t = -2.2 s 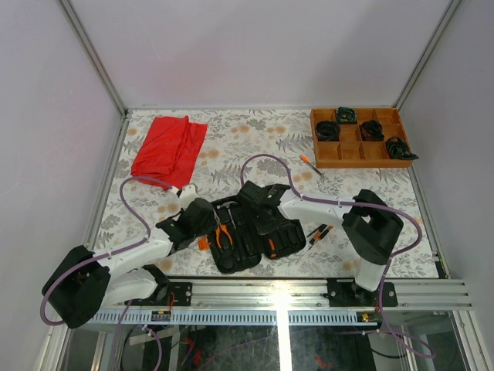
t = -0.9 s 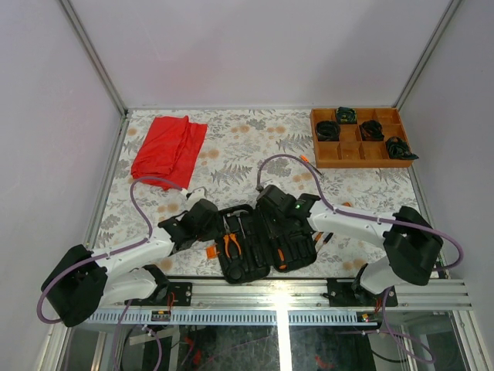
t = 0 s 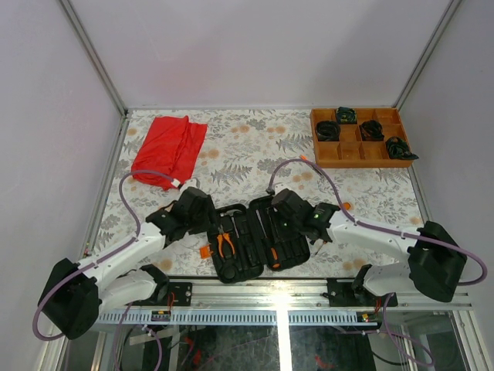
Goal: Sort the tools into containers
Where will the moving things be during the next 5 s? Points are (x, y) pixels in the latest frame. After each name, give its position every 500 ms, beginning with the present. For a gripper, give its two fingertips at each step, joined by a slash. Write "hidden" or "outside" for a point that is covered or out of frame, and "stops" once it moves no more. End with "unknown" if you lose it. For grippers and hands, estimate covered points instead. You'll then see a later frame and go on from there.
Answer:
open black tool case: (258, 238) (258, 238) (257, 238) (254, 237) (253, 237) (252, 237) (251, 237) (250, 237) (250, 234) (246, 228) (250, 228)
robot's left gripper: (206, 225)/(219, 221) (210, 215)/(222, 212) (239, 210)/(247, 209) (254, 211)/(256, 211) (254, 207)/(255, 207) (251, 210)/(253, 209) (251, 211)/(252, 211) (251, 211)/(252, 211) (252, 213)/(253, 212) (254, 207)/(255, 207) (258, 207)/(261, 206)
robot's right gripper: (270, 236)/(275, 234) (268, 243)/(269, 242) (268, 242)/(268, 242) (266, 241)/(266, 241) (266, 241)/(266, 241) (265, 241)/(265, 241) (265, 241)/(265, 241) (264, 241)/(264, 241) (265, 241)/(265, 241) (257, 236)/(257, 236) (275, 237)/(278, 237)

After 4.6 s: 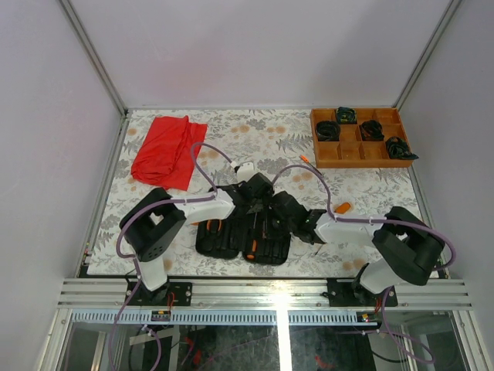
large orange-handled screwdriver: (330, 219) (330, 219) (330, 219) (330, 219) (330, 219) (330, 219) (330, 219) (330, 219) (330, 217) (329, 214) (331, 206)
robot's left gripper: (254, 207)/(256, 207) (258, 208)/(262, 207) (250, 210)/(263, 209) (234, 220)/(247, 219) (230, 221)/(243, 220) (226, 220)/(239, 218) (214, 213)/(232, 212) (210, 215)/(229, 213) stops
robot's right gripper: (258, 235)/(258, 235) (278, 235)/(281, 234) (293, 234)/(298, 234) (292, 238)/(297, 238) (283, 229)/(290, 227) (300, 210)/(312, 209) (337, 199)/(353, 205) (337, 201)/(352, 210) (334, 205)/(347, 213) (337, 202)/(343, 207) (340, 189)/(346, 194)

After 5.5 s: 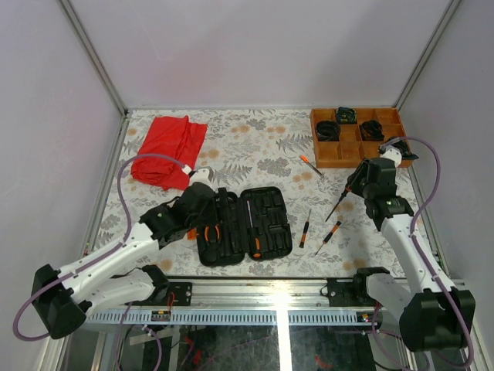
large orange-handled screwdriver: (343, 196) (317, 197) (288, 202) (282, 203) (279, 201) (270, 190) (261, 183) (262, 185) (266, 188) (268, 191) (278, 191)
robot's left gripper: (211, 213)/(232, 212) (230, 211)/(250, 213) (257, 216)/(273, 221) (276, 230)/(281, 232) (275, 230)/(276, 230) (259, 213)/(260, 213) (253, 207)/(253, 207) (260, 211)/(261, 211) (267, 217)/(268, 217) (267, 221)/(268, 221) (260, 218)/(270, 221)
robot's right gripper: (350, 178)/(357, 181) (317, 181)/(323, 182) (288, 187)/(293, 188) (282, 187)/(286, 189) (283, 188)/(287, 190) (295, 188)/(307, 187) (297, 189)/(310, 188) (275, 185)/(283, 182) (265, 179)/(274, 178) (264, 177)/(268, 176) (277, 174)/(282, 175)

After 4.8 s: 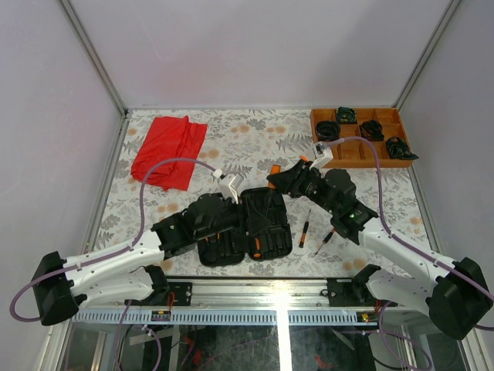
large orange-handled screwdriver: (270, 190) (292, 195) (299, 207) (299, 212) (296, 217) (288, 221) (278, 223) (271, 224) (268, 223) (263, 219) (262, 217)
robot's left gripper: (263, 219)/(270, 221) (247, 216)/(260, 217) (218, 215)/(242, 211) (213, 212)/(240, 206) (207, 206)/(234, 202) (205, 206)/(232, 202) (200, 204)/(226, 198) (201, 206)/(226, 201) (203, 210)/(229, 206) (206, 212)/(230, 207) (207, 212)/(231, 208)
robot's right gripper: (269, 176)/(273, 176) (295, 177)/(301, 178) (297, 190)/(303, 190) (301, 194)/(308, 194) (296, 200)/(303, 200) (282, 205)/(288, 205) (272, 207)/(277, 208) (266, 210)/(272, 210) (262, 211)/(267, 211) (255, 204)/(261, 204) (255, 201)/(261, 201)

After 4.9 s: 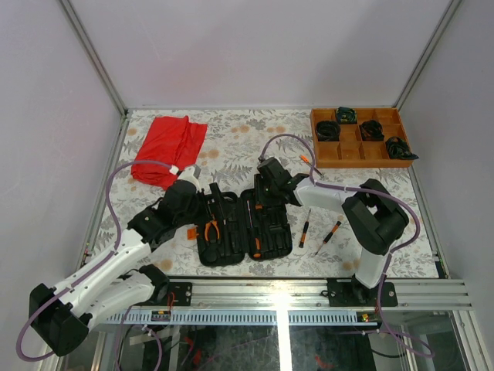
robot's left gripper: (207, 212)/(231, 208) (208, 212)/(232, 208) (208, 212)/(232, 208) (207, 212)/(231, 207) (208, 214)/(233, 209) (212, 196)/(237, 190) (217, 188)/(240, 182) (225, 183)/(248, 176) (235, 189)/(255, 184) (239, 195)/(253, 191) (235, 206)/(247, 202)
robot's right gripper: (255, 202)/(261, 202) (256, 199)/(262, 198) (253, 199)/(263, 198) (258, 198)/(270, 196) (264, 203)/(287, 200) (273, 202)/(297, 198) (272, 208)/(292, 203) (269, 205)/(288, 201) (271, 207)/(282, 206) (264, 209)/(269, 209) (262, 211)/(265, 211)

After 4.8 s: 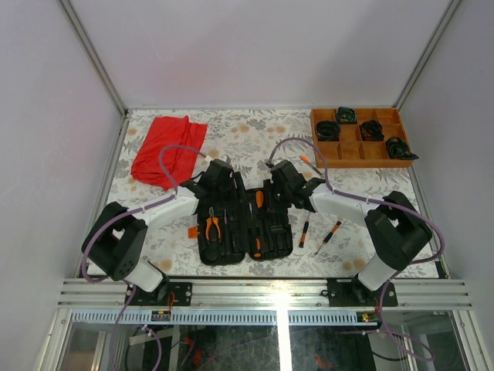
open black tool case: (245, 226) (245, 226) (245, 226) (245, 226) (245, 226) (243, 229) (241, 230) (241, 230) (241, 230) (240, 225) (238, 219)
large orange-handled screwdriver: (262, 216) (262, 216) (262, 216) (262, 216) (262, 216) (260, 219) (259, 220) (259, 220) (259, 219) (259, 215) (256, 209)
robot's left gripper: (235, 203)/(249, 200) (235, 210)/(246, 206) (236, 212)/(246, 209) (237, 212)/(245, 210) (238, 213)/(244, 211) (237, 213)/(244, 211) (228, 212)/(240, 209) (212, 220)/(225, 216) (209, 220)/(222, 216) (201, 220)/(215, 215) (200, 216)/(214, 210)
robot's right gripper: (262, 209)/(266, 209) (262, 213)/(264, 212) (262, 212)/(263, 212) (262, 215)/(263, 215) (262, 219)/(263, 219) (260, 217)/(262, 216) (256, 209)/(269, 204) (286, 241)/(297, 239) (281, 240)/(287, 239) (284, 231)/(287, 231) (279, 217)/(288, 217)

